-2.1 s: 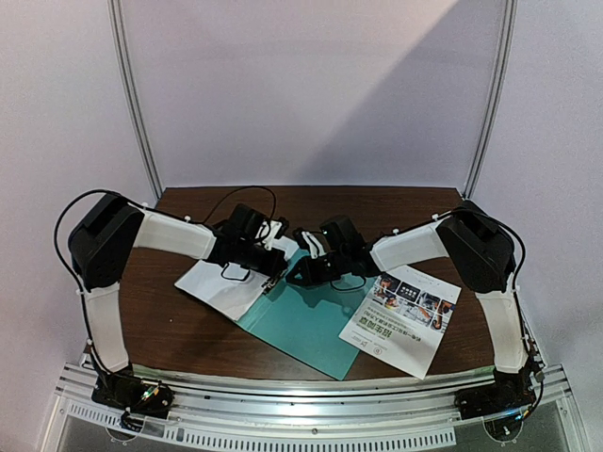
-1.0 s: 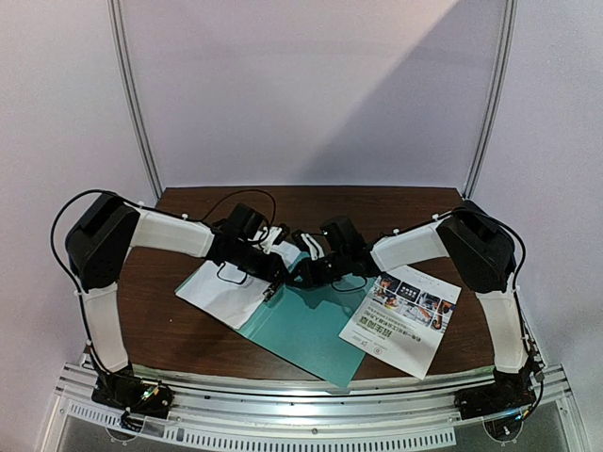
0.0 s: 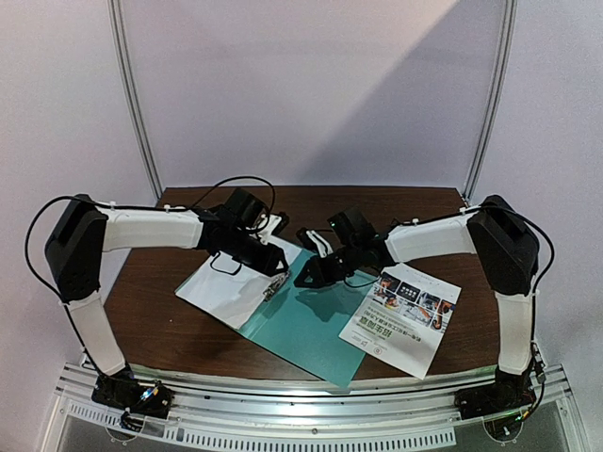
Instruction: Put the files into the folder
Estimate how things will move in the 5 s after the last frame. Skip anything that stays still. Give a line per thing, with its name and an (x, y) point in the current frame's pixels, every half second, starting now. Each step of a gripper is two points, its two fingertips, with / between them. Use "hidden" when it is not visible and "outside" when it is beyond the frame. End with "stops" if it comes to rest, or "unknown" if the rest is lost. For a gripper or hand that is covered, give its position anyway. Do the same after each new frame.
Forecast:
teal folder: (286, 294) (286, 294) (286, 292) (284, 287) (281, 283) stops
white text sheet: (238, 275) (238, 275) (239, 273) (238, 267) (232, 266) stops
robot's left gripper: (275, 264)/(287, 270) (272, 283)/(284, 291) (275, 282)/(279, 284) (273, 278)/(276, 279) (264, 273)/(274, 275) (263, 245)/(290, 252) (335, 261)/(354, 269) (358, 281)/(373, 284) (362, 288)/(377, 289) (362, 286)/(377, 285) (360, 277)/(377, 276)
robot's right gripper: (297, 284)/(300, 283) (330, 265)/(337, 264) (347, 265)/(354, 264) (357, 263)/(365, 262) (382, 267)/(404, 266) (434, 274)/(465, 285) (438, 296)/(459, 310) (436, 298)/(451, 309) (433, 297)/(446, 307) (433, 298)/(444, 306) (431, 298)/(441, 306)

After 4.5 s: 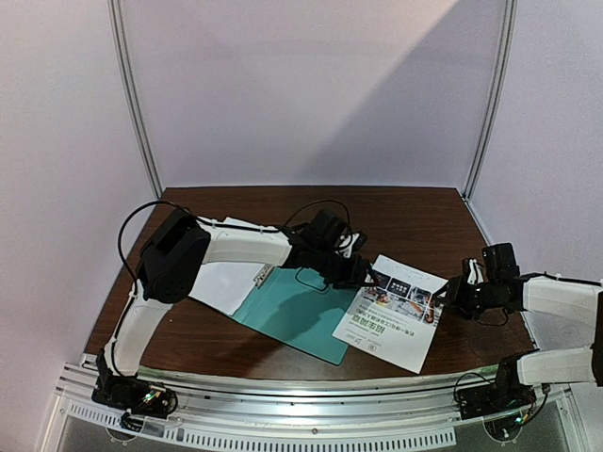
printed brochure with photos: (393, 313) (390, 312) (391, 309) (389, 311) (391, 313) (395, 311) (399, 299) (408, 268) (403, 238) (390, 229) (383, 223)
robot's left gripper: (362, 285)/(377, 284) (360, 277)/(377, 276) (365, 279)/(380, 278) (368, 288)/(379, 286) (379, 287)/(379, 287) (384, 284)/(384, 284) (380, 283)/(388, 281) (357, 243)/(383, 246) (333, 245)/(352, 250) (343, 236)/(353, 240) (349, 235)/(348, 237)
robot's right gripper: (433, 298)/(444, 306) (431, 298)/(441, 306) (429, 297)/(438, 305) (427, 296)/(436, 303) (430, 291)/(448, 304) (427, 300)/(437, 308) (430, 291)/(431, 291) (444, 241)/(444, 242) (437, 219)/(437, 219) (427, 211)/(427, 211) (423, 203)/(422, 203)

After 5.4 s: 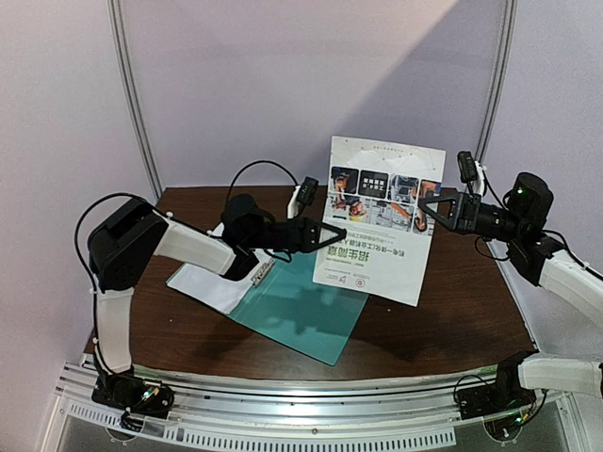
printed brochure with photos: (379, 219) (353, 208) (277, 233) (253, 266) (255, 278) (263, 282) (267, 287) (275, 293) (284, 295) (297, 297) (304, 297)
robot's left gripper: (344, 233)/(344, 233) (326, 222)/(326, 222) (267, 238)/(267, 238) (240, 263)/(240, 263) (243, 275)/(243, 275) (244, 268)/(244, 268) (246, 279)/(246, 279) (248, 286)/(248, 286) (257, 290)/(257, 290) (272, 289)/(272, 289) (280, 291)/(280, 291)
robot's right gripper: (419, 203)/(419, 204) (414, 221)/(424, 227) (391, 250)/(406, 255) (371, 266)/(388, 269) (365, 268)/(382, 270) (363, 267)/(379, 268) (359, 266)/(374, 267) stops

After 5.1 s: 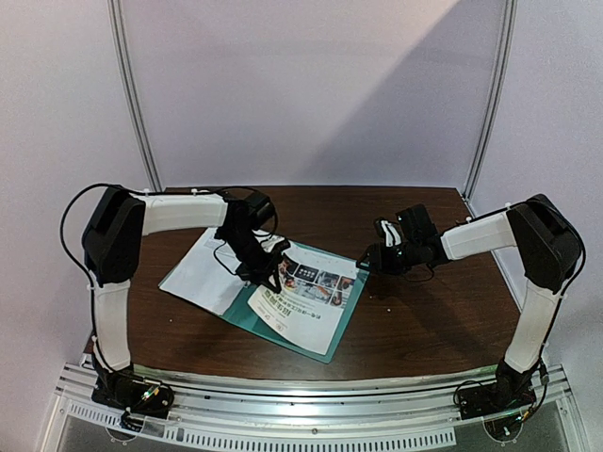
robot's left gripper: (280, 292)/(280, 292) (272, 298)/(272, 298) (280, 291)/(280, 291) (272, 299)/(272, 299) (277, 293)/(277, 293) (277, 296)/(277, 296) (278, 295)/(278, 295) (285, 287)/(285, 287) (290, 289)/(290, 289) stops
robot's right gripper: (357, 265)/(371, 267) (356, 265)/(370, 268) (356, 266)/(370, 268) (354, 255)/(368, 257) (344, 246)/(356, 247) (340, 242)/(351, 241) (341, 248)/(350, 245) stops

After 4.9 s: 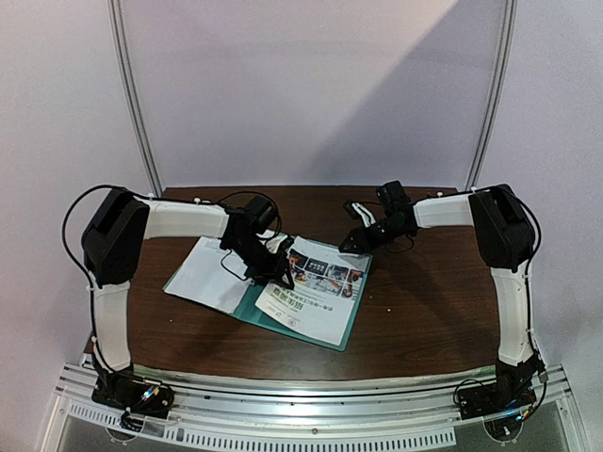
robot's left gripper: (284, 288)/(293, 288) (260, 270)/(290, 273) (214, 261)/(249, 261) (191, 294)/(217, 282) (187, 310)/(202, 290) (191, 305)/(203, 285) (194, 303)/(204, 284) (195, 303)/(203, 283) (196, 307)/(202, 288) (199, 303)/(204, 286) (201, 296)/(204, 282)
robot's right gripper: (341, 251)/(349, 249) (342, 241)/(354, 241) (330, 239)/(343, 238) (294, 256)/(303, 255) (294, 271)/(303, 271) (298, 278)/(307, 278) stops

